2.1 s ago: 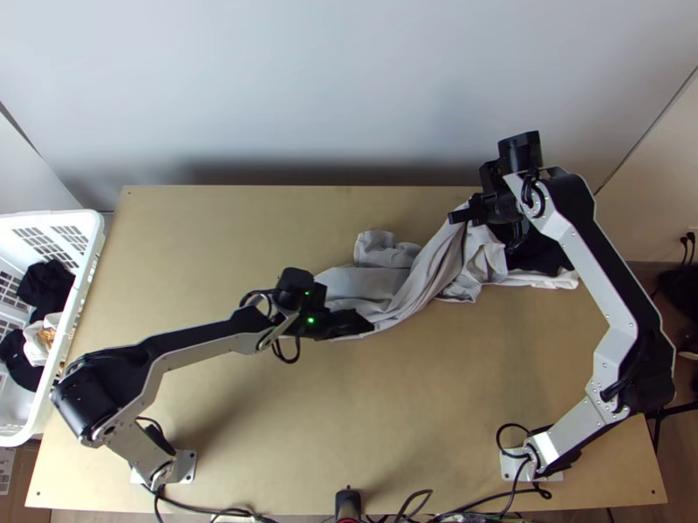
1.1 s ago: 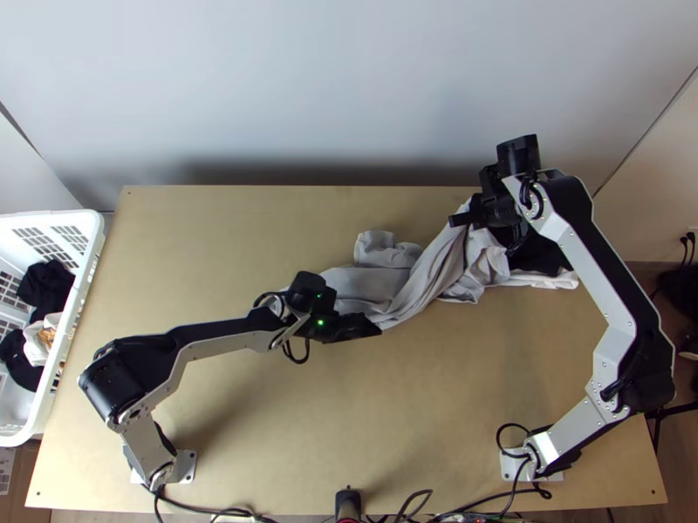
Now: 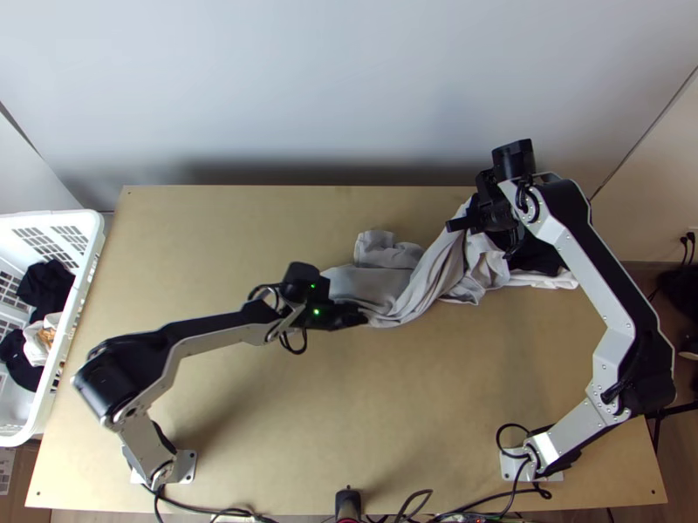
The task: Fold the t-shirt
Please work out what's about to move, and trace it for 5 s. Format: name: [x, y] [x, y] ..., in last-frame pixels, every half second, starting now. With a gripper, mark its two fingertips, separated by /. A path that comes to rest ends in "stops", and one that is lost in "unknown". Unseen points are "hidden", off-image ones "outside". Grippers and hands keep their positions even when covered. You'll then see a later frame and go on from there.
light grey t-shirt: [406, 275] [388, 239] [382, 218] [363, 255] [332, 318] [308, 354] [308, 315] [322, 260] [314, 326] [303, 422] [308, 400]
robot's left gripper: [366, 323]/[366, 323] [306, 202]/[306, 202] [209, 158]/[209, 158] [163, 168]/[163, 168] [149, 235]/[149, 235] [163, 277]/[163, 277] [181, 216]/[181, 216] [112, 165]/[112, 165] outside [135, 342]/[135, 342] [209, 286]/[209, 286]
robot's right gripper: [467, 220]/[469, 220] [487, 201]/[488, 200] [542, 178]/[544, 178] [548, 211]/[550, 210] [508, 308]/[510, 306] [460, 341]/[461, 338] [437, 242]/[438, 240] [537, 167]/[539, 165] [634, 219]/[636, 217] [485, 330]/[485, 328] [392, 340]/[393, 339]

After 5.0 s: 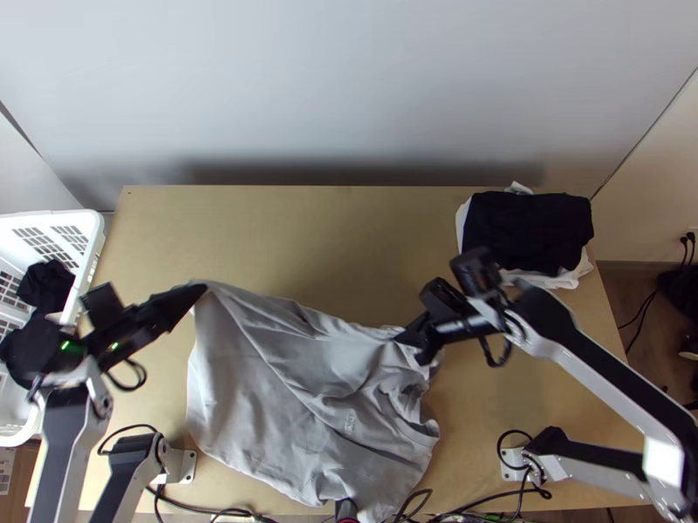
light grey t-shirt: [308, 400] [315, 376] [324, 338] [324, 338] [324, 339] [324, 339] [324, 338] [323, 334] [322, 330] [321, 324] [321, 324]
robot's left gripper: [209, 286]/[209, 286] [231, 245]/[231, 245] [238, 217]/[238, 217] [244, 219]/[244, 219] [245, 219]/[245, 219] [243, 221]/[243, 221] [240, 223]/[240, 223] [235, 222]/[235, 222] [219, 217]/[219, 217] [225, 217]/[225, 217] [231, 227]/[231, 227]
robot's right gripper: [392, 340]/[393, 339] [389, 282]/[390, 281] [398, 243]/[399, 243] [403, 245]/[432, 231] [419, 280]/[447, 263] [406, 256]/[434, 246] [405, 251]/[425, 247] [411, 240]/[412, 240] [418, 221]/[418, 221] [415, 200]/[415, 200] [418, 198]/[418, 198]

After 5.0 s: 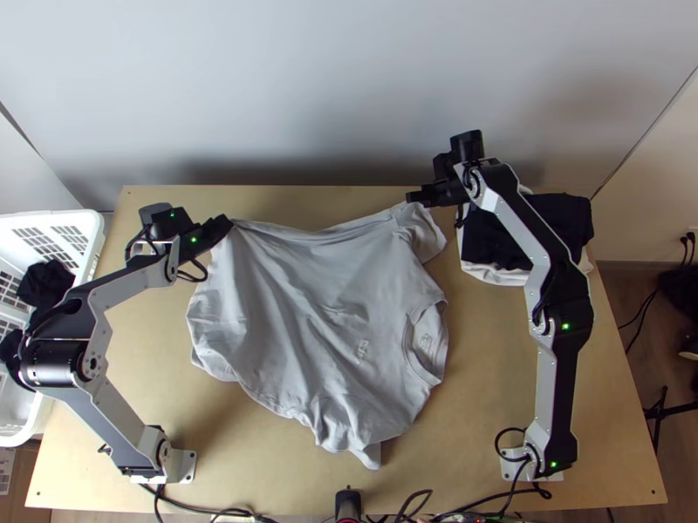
light grey t-shirt: [321, 324] [317, 305] [315, 304] [315, 305] [315, 305] [315, 305] [315, 305] [314, 305] [312, 307] [306, 314] [306, 314]
robot's left gripper: [231, 227]/[231, 227] [213, 223]/[213, 223] [212, 222]/[212, 222] [219, 224]/[219, 224] stops
robot's right gripper: [418, 198]/[418, 198] [426, 193]/[426, 193] [418, 198]/[419, 198] [393, 200]/[404, 197] [411, 212]/[437, 206] [427, 236]/[451, 231] [429, 228]/[437, 226] [420, 215]/[420, 215] [373, 232]/[373, 232] [341, 313]/[341, 313] [350, 310]/[366, 293]

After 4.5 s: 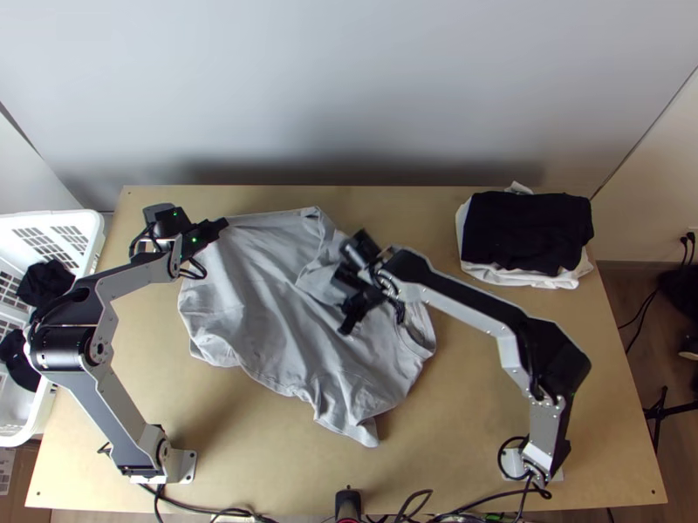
robot's left gripper: [219, 227]/[219, 227] [219, 227]/[219, 227] [219, 227]/[219, 227] [219, 227]/[219, 227] [219, 227]/[219, 227] [218, 227]/[218, 227] [218, 228]/[218, 228] [218, 227]/[218, 227] [201, 224]/[201, 224] [195, 232]/[195, 232] [210, 230]/[210, 230]
robot's right gripper: [341, 313]/[341, 313] [350, 310]/[366, 293] [362, 268]/[382, 254] [377, 271]/[395, 255] [379, 268]/[393, 248] [368, 270]/[381, 253] [370, 250]/[370, 250] [399, 211]/[400, 211] [421, 212]/[421, 211] [426, 218]/[426, 218] [425, 218]/[425, 218]

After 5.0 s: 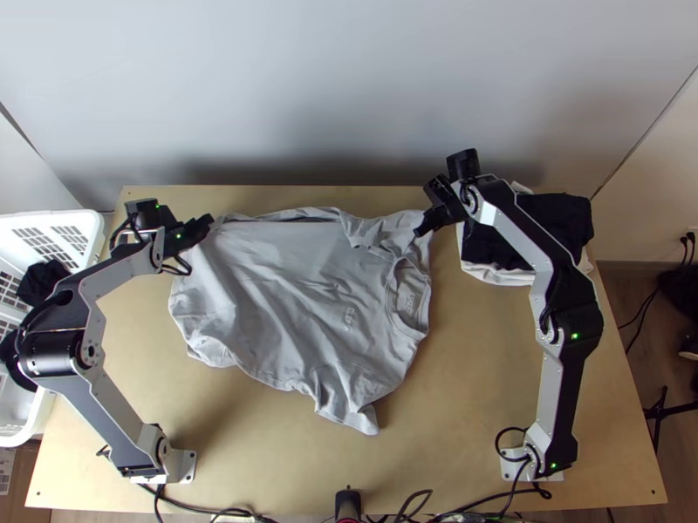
robot's left gripper: [210, 230]/[210, 230] [207, 212]/[207, 212] [212, 204]/[212, 204] [197, 223]/[218, 207] [186, 232]/[212, 220] [186, 222]/[211, 215] [195, 220]/[201, 218] [194, 213]/[194, 213] [189, 202]/[193, 200] [190, 221]/[212, 208] [199, 215]/[199, 215]
robot's right gripper: [425, 218]/[425, 218] [424, 220]/[425, 220] [424, 223]/[425, 223] [425, 225]/[426, 225] [425, 229]/[425, 228] stops

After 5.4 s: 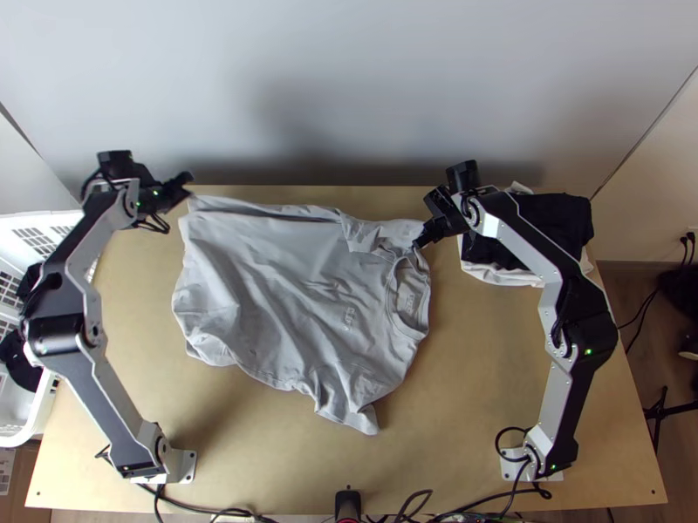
light grey t-shirt: [304, 296] [304, 294] [306, 292] [306, 291] [306, 291] [306, 273] [312, 213] [326, 187] [338, 258] [273, 338] [301, 335]
robot's left gripper: [189, 195]/[189, 195] [187, 188]/[187, 188] [183, 191]/[183, 191] [180, 186]/[180, 186] [186, 187]/[186, 187] [178, 170]/[178, 170] [123, 78]/[123, 78] [32, 39]/[32, 39] outside [44, 126]/[44, 126] [207, 207]/[207, 207]
robot's right gripper: [424, 229]/[424, 229] [433, 222]/[434, 221] [442, 216]/[443, 216] [442, 210]/[442, 210] [437, 213]/[438, 213] [448, 198]/[448, 198] [482, 114]/[483, 113] [564, 50]/[565, 49] outside [519, 149]/[519, 148] [431, 214]/[432, 213]

